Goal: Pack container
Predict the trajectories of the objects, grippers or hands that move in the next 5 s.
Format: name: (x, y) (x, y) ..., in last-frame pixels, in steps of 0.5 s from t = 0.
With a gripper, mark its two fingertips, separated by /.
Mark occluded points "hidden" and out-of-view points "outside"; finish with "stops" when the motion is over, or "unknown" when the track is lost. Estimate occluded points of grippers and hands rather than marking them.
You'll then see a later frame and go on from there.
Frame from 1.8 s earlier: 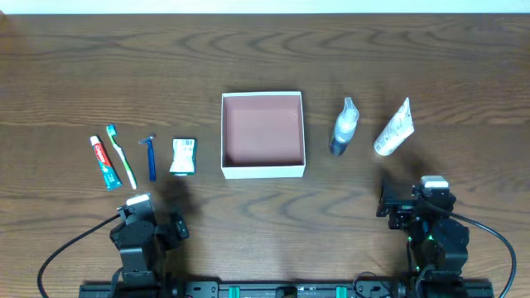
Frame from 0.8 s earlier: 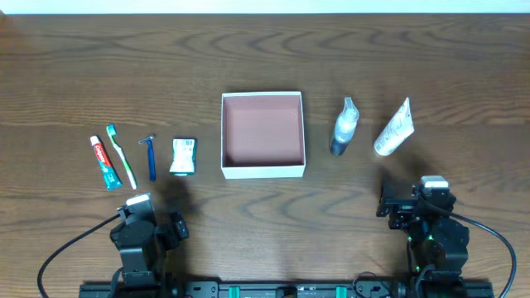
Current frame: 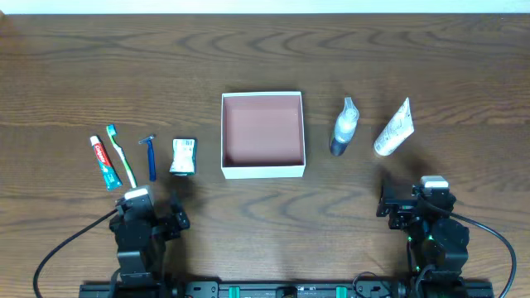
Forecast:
toothpaste tube: (106, 164) (106, 164) (106, 164) (106, 164) (106, 164) (106, 164) (104, 165) (108, 152) (182, 132) (238, 129) (239, 133)
robot's left gripper: (131, 203)/(173, 193) (116, 177)/(162, 165) (71, 125)/(117, 104) (56, 159)/(92, 133) (59, 167)/(91, 149) (85, 162)/(107, 150) (95, 163)/(104, 158) (102, 155)/(104, 154) (196, 99)/(199, 99) (246, 121)/(248, 121) (233, 126)/(239, 126)

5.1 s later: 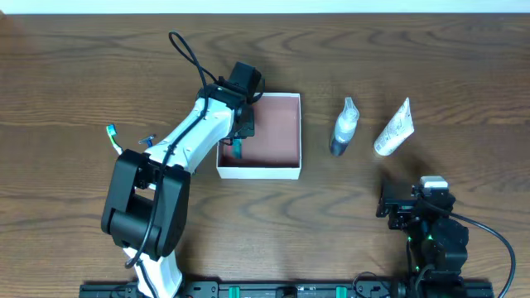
toothpaste tube: (238, 133) (252, 136) stops
green and white toothbrush: (122, 156) (122, 156) (122, 156) (122, 156) (122, 156) (121, 156) (117, 159) (115, 161) (161, 121) (235, 121) (233, 132)
robot's left gripper: (232, 126)/(240, 126) (236, 119)/(254, 118) (125, 108)/(160, 98) (103, 149)/(131, 137) (101, 156)/(127, 145) (97, 155)/(118, 146) (106, 161)/(119, 155) (114, 160)/(114, 160) (166, 111)/(167, 111) (241, 111)/(242, 111) (239, 132)/(240, 132)

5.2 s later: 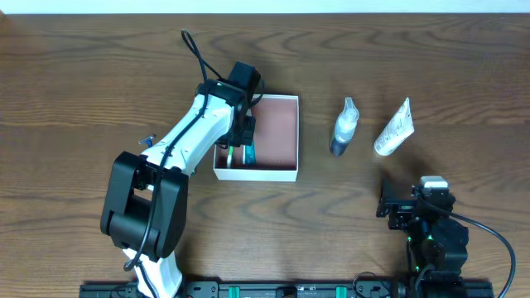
blue razor: (150, 156) (150, 156) hidden hidden (150, 156) (150, 156) (156, 150) (168, 119) (231, 134) (241, 139) (237, 141)
robot's left gripper: (237, 136)/(238, 137) (231, 135)/(244, 137) (202, 95)/(230, 97) (137, 129)/(166, 124) (132, 145)/(158, 139) (146, 153)/(160, 150) (153, 152)/(154, 152) (166, 110)/(167, 110) (248, 119)/(249, 119) (244, 130)/(248, 130) (238, 124)/(248, 124)

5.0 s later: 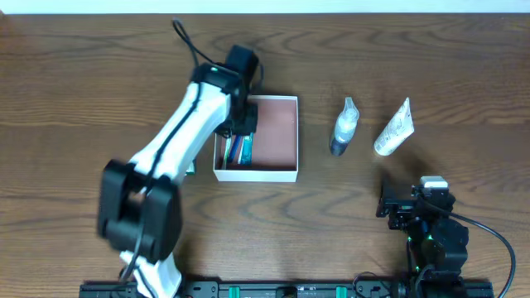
green and white soap packet: (183, 156) (183, 156) (183, 156) (183, 157) (180, 160) (206, 146) (237, 130) (235, 138) stops
robot's left gripper: (238, 127)/(248, 128) (158, 105)/(191, 102) (162, 139)/(189, 138) (171, 154)/(196, 154) (176, 164)/(192, 164) (191, 116)/(209, 118) (235, 128)/(251, 130) (231, 135)/(246, 135) (232, 136)/(252, 137) (231, 136)/(252, 136) (170, 96)/(205, 92)

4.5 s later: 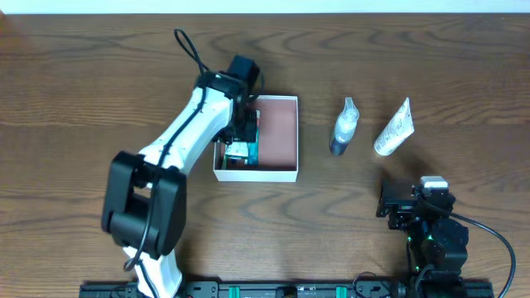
white lotion tube: (395, 130) (395, 130) (395, 130) (395, 130) (395, 130) (395, 130) (379, 128) (358, 125) (299, 112) (289, 104) (288, 100)
robot's left gripper: (232, 134)/(252, 135) (159, 96)/(195, 91) (58, 120)/(109, 96) stops
robot's right gripper: (386, 180)/(429, 181) (386, 180)/(429, 181) (380, 173)/(420, 174) (383, 160)/(421, 153) (398, 111)/(447, 116) (391, 115)/(418, 118) (414, 123)/(414, 123) (389, 123)/(389, 123) (292, 98)/(292, 98) (294, 98)/(294, 97) (269, 104)/(309, 86)

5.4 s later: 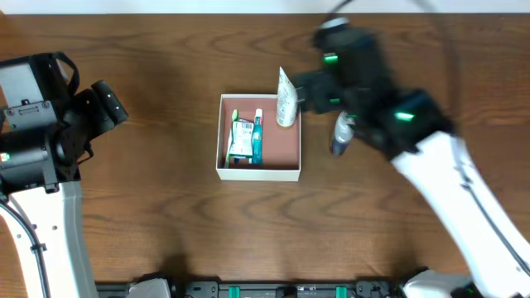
clear pump bottle with dark liquid: (344, 127) (344, 127) (344, 127) (344, 128) (354, 118) (295, 136) (283, 143) stops
robot's right gripper: (305, 76)/(354, 64) (337, 105)/(378, 105) (333, 119)/(365, 120) (333, 123)/(358, 125) (349, 114)/(363, 115) (291, 130)/(306, 126) (278, 134)/(292, 132) (272, 135)/(299, 133) (302, 104)/(356, 100) (357, 103)/(420, 99) (402, 112)/(456, 121)

